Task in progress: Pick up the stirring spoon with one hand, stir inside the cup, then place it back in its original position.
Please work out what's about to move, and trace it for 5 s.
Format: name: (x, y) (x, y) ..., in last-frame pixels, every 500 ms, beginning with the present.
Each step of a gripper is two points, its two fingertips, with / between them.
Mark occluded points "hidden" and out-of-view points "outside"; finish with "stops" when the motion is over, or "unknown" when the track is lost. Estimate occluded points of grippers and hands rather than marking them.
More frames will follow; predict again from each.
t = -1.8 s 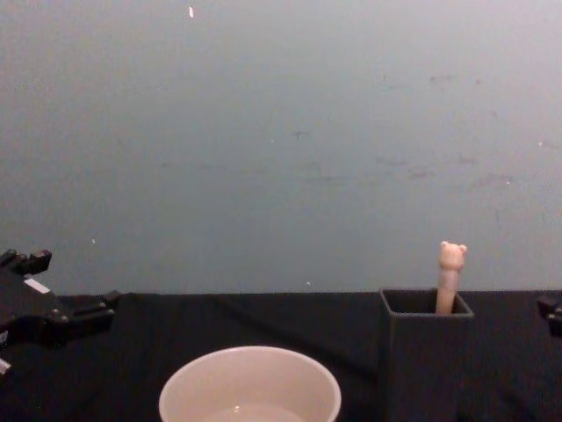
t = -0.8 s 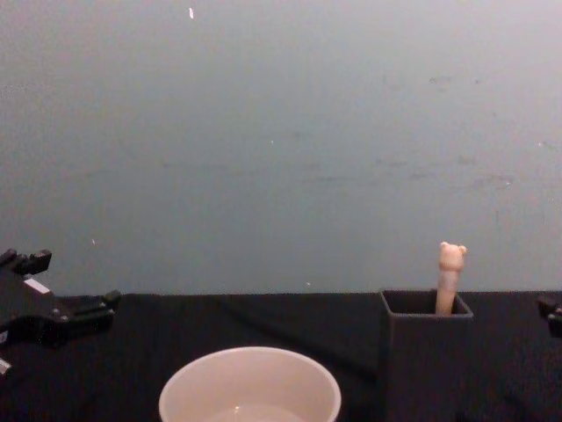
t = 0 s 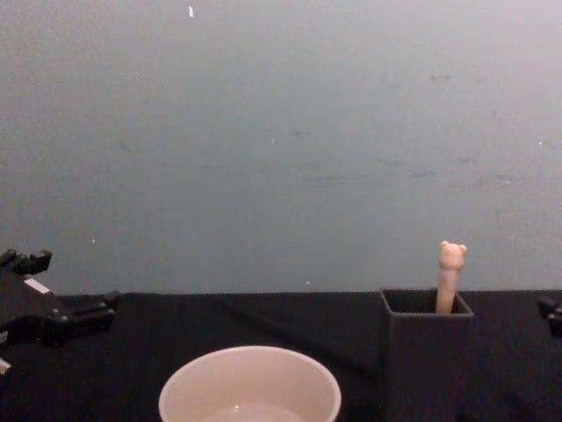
spoon with bear-shaped handle: (441, 339) (441, 339) (441, 339) (441, 339) (441, 339) (441, 339) (441, 339) (441, 339) (441, 304) (440, 245) (440, 186)
robot's right gripper: (549, 306)/outside (549, 306)/outside (533, 295)/outside (491, 287)/(542, 266) (433, 280)/(483, 260) (417, 274)/(468, 255) (420, 272)/(465, 256) (433, 267)/(455, 259) (440, 266)/(452, 262) (442, 214)/(454, 210) (457, 109)/(468, 107)

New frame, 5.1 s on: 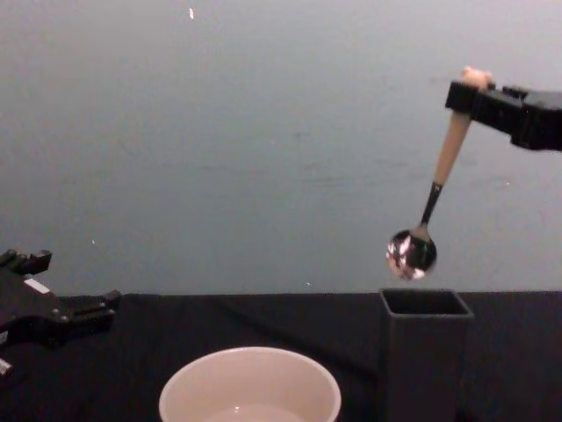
spoon with bear-shaped handle: (440, 174) (376, 164) (288, 252) (264, 323) (265, 339) (278, 347) (280, 356) (257, 369) (264, 356) (271, 343) (292, 358)
robot's right gripper: (456, 91)/(468, 89) (387, 82)/(399, 80) (291, 176)/(304, 171) (262, 251)/(275, 242) (256, 283)/(269, 273) (269, 277)/(282, 268) (290, 279)/(303, 269) (232, 291)/(247, 279) (247, 271)/(262, 262) (265, 274)/(279, 265) (291, 294)/(305, 284)

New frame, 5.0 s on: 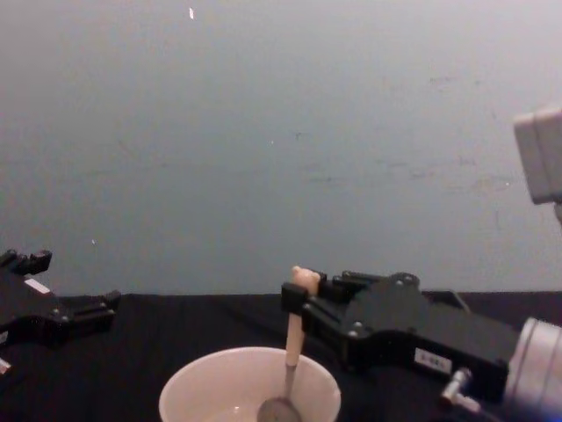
spoon with bear-shaped handle: (292, 358) (256, 376) (234, 345) (264, 337) (283, 341) (275, 359) (246, 336) (260, 336) (284, 341) (263, 349) (238, 344)
robot's right gripper: (291, 294)/(305, 284) (257, 301)/(272, 289) (233, 274)/(248, 265) (266, 266)/(280, 257) (299, 269)/(312, 260) (271, 298)/(285, 287) (231, 267)/(246, 257) (264, 260)/(278, 251) (290, 267)/(304, 257) (260, 300)/(275, 287) (233, 275)/(248, 264)

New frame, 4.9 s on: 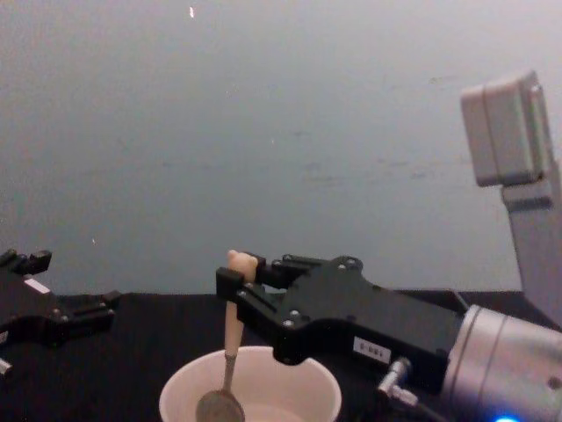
spoon with bear-shaped handle: (232, 346) (261, 336) (270, 306) (296, 223) (369, 155) (426, 174) (437, 197) (437, 234) (437, 282) (439, 311) (440, 337)
robot's right gripper: (228, 278)/(243, 267) (255, 273)/(269, 262) (264, 261)/(278, 251) (293, 150)/(308, 142) (382, 65)/(397, 59) (441, 105)/(455, 99) (450, 122)/(464, 116) (443, 157)/(457, 151) (439, 218)/(453, 213) (443, 249)/(457, 245) (441, 264)/(455, 260)

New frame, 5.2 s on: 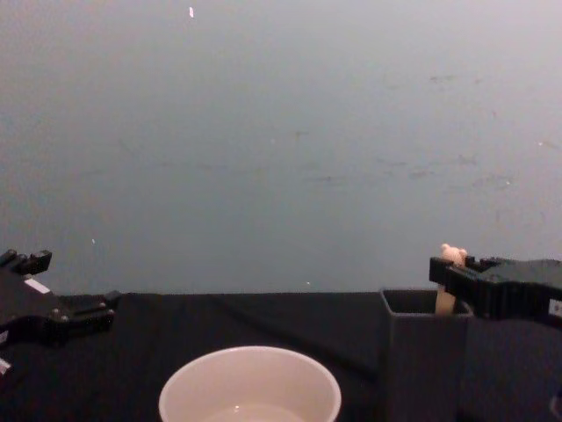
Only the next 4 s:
robot's right gripper: (440, 270)/(454, 266) (436, 276)/(450, 272) (428, 279)/(454, 272) (413, 282)/(468, 267) (424, 226)/(489, 212) (487, 237)/(559, 215) (480, 341)/(547, 311) stops

